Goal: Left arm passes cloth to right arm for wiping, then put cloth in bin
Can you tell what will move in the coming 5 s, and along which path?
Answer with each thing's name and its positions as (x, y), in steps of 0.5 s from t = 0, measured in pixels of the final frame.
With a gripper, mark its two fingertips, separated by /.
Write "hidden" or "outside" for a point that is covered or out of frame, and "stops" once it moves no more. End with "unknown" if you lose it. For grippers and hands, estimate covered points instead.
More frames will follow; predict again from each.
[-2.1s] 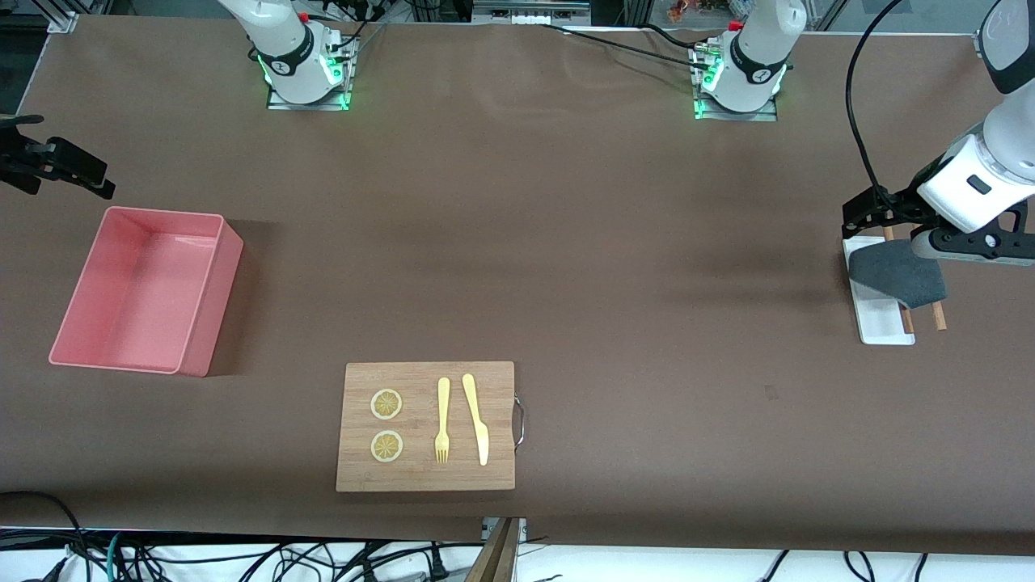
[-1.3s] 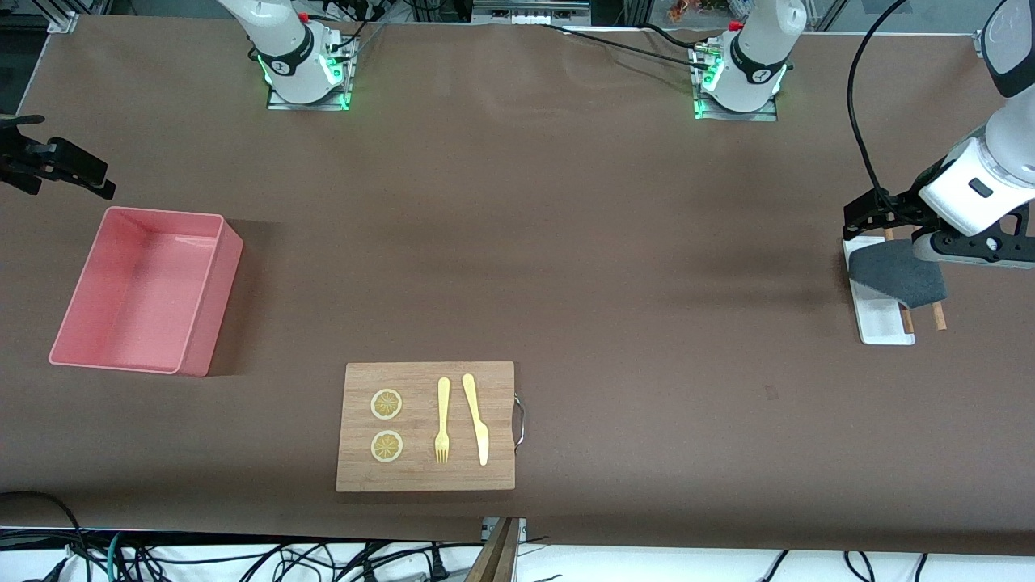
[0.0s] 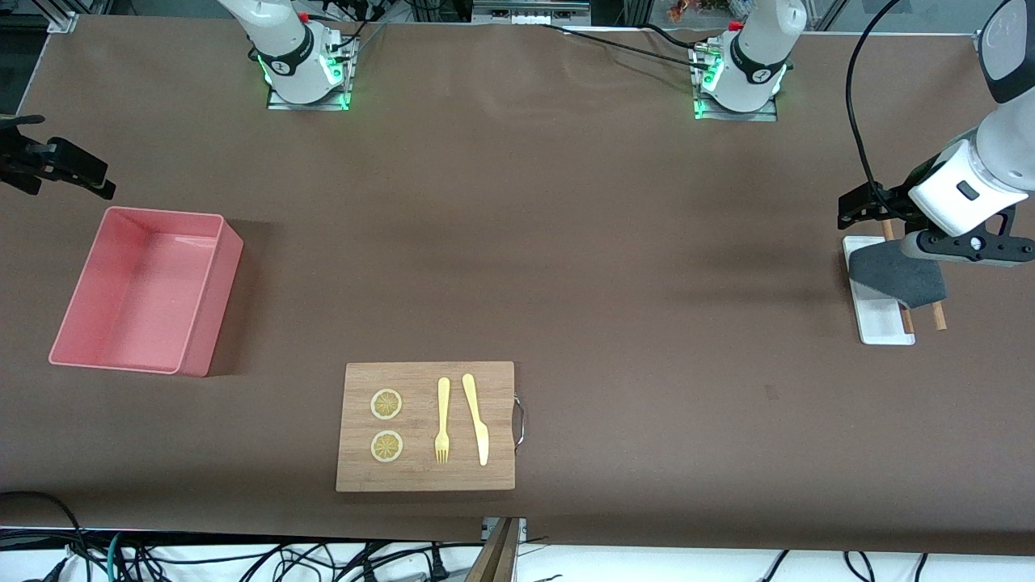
robot's left gripper: (841, 223)/(904, 229) (853, 216)/(914, 233) (831, 240)/(882, 259) (828, 269)/(868, 299) (828, 271)/(863, 299) (823, 270)/(855, 296) (829, 263)/(859, 288) (833, 264)/(861, 287) (843, 262)/(864, 279) (855, 269)/(858, 271) (866, 269)/(867, 270)
robot's right gripper: (41, 189)/(109, 193) (41, 189)/(109, 193) (41, 189)/(109, 194) (41, 189)/(110, 194) (44, 190)/(113, 194) (44, 190)/(113, 194) (57, 200)/(123, 204) (83, 210)/(145, 214) (115, 214)/(176, 219) (144, 213)/(201, 225) (155, 210)/(209, 226)

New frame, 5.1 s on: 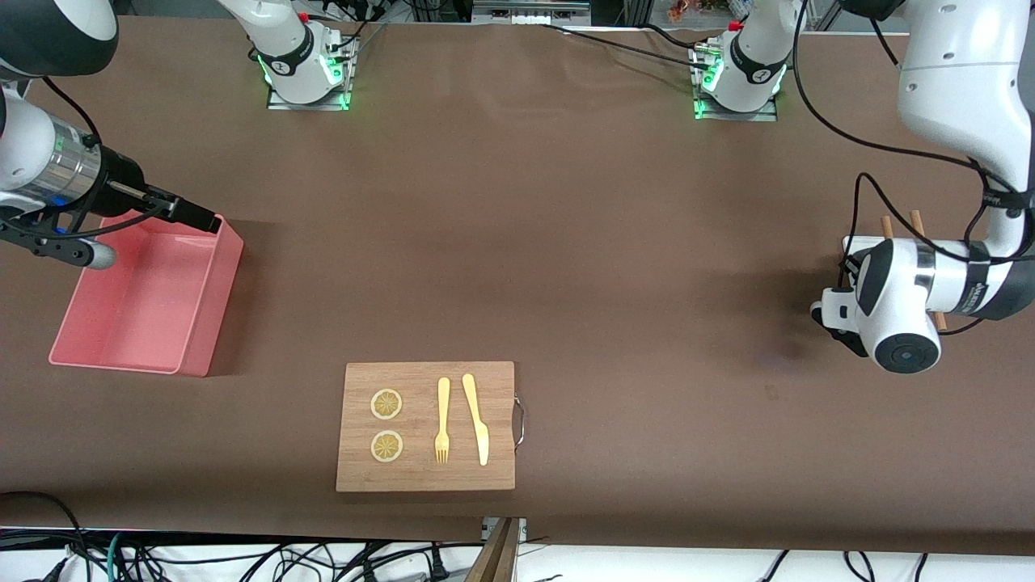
red and grey cloth: hidden hidden (776, 254) (681, 251) (585, 259) (538, 260) (496, 259) (493, 259) (493, 259) (493, 260) (470, 270)
robot's left gripper: (866, 266)/(867, 266) (872, 238)/(873, 239) (819, 225)/(820, 226) (684, 223)/(685, 224) (589, 236)/(590, 236) (532, 240)/(533, 241) (484, 232)/(485, 233) (484, 232)/(484, 232) (485, 233)/(485, 234) (486, 235)/(487, 235) (478, 229)/(507, 243)
robot's right gripper: (164, 208)/(215, 226) (200, 211)/(246, 234) (255, 230)/(288, 261) (308, 242)/(337, 275) (371, 253)/(397, 291) (422, 265)/(443, 305) (449, 257)/(471, 296) (457, 243)/(478, 277) (470, 254)/(472, 258) stops

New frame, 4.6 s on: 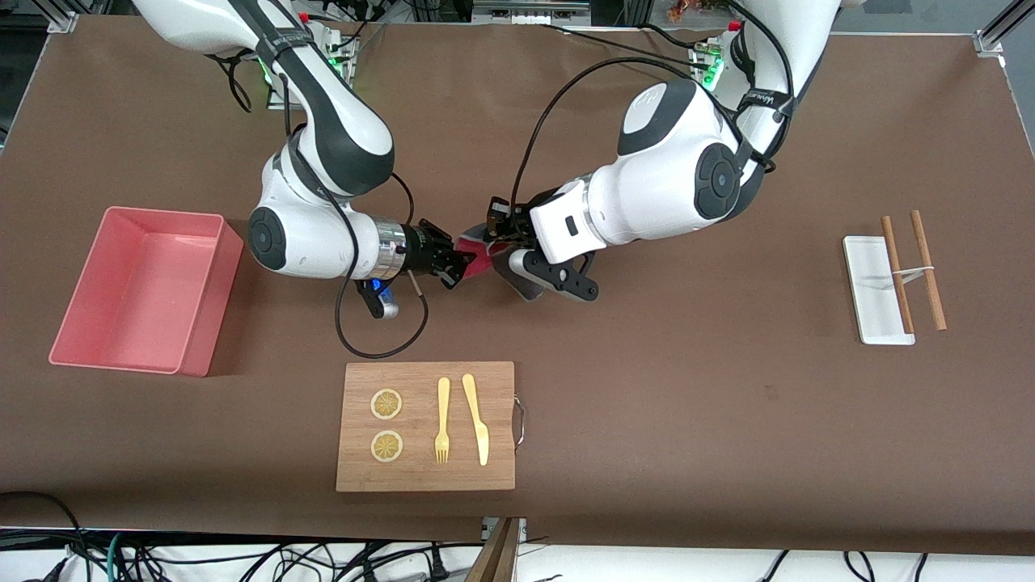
red and grey cloth: (493, 260) (463, 273) (479, 280) (473, 281) (446, 283) (376, 289) (298, 297) (326, 302) (375, 304) (397, 299) (419, 294)
robot's left gripper: (485, 234)/(488, 236) (483, 229)/(519, 246) (584, 240)/(639, 257) (687, 263)/(749, 271) (797, 267)/(862, 266) (838, 225)/(900, 223) (829, 207)/(891, 207) (827, 206)/(889, 206) stops
robot's right gripper: (471, 256)/(471, 257) (469, 257)/(469, 258) (470, 256)/(471, 257) (463, 256)/(463, 257) (407, 283)/(408, 284) (317, 294)/(318, 295) (248, 295)/(249, 295) (310, 296)/(310, 296) (385, 298)/(386, 299) (444, 291)/(444, 292) (434, 294)/(434, 294)

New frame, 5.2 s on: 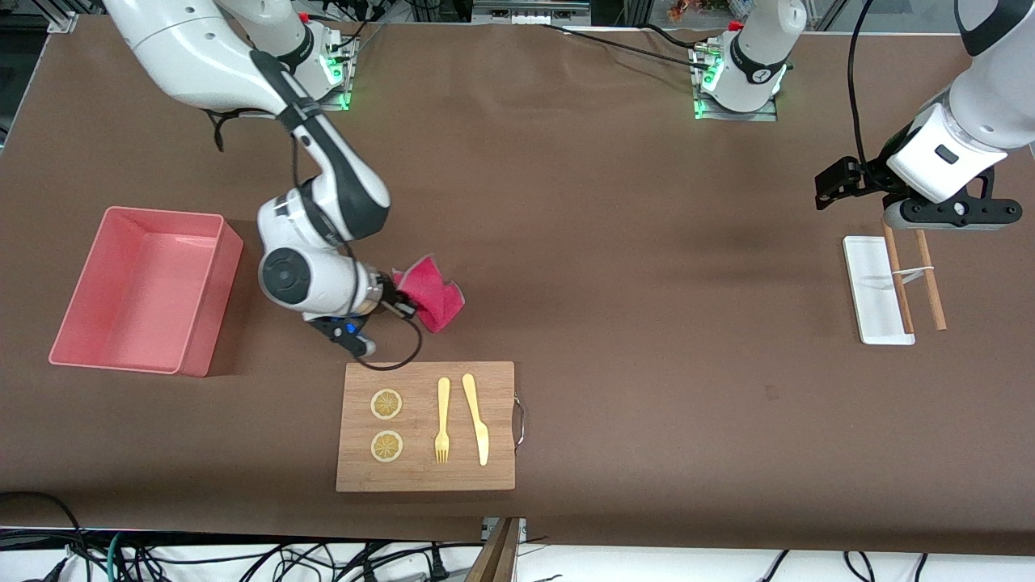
red and grey cloth: (427, 293) (361, 297) (286, 294) (200, 249) (100, 232) (149, 253) (165, 272) (168, 276) (176, 277) stops
robot's right gripper: (404, 299)/(405, 299) (316, 299)/(317, 299) (247, 277)/(248, 277) (157, 226)/(158, 226) (65, 207)/(66, 207) (100, 237)/(100, 237) (131, 264)/(132, 264) (122, 278)/(140, 278) (61, 247)/(115, 248) (79, 216)/(141, 220) (53, 181)/(123, 183)

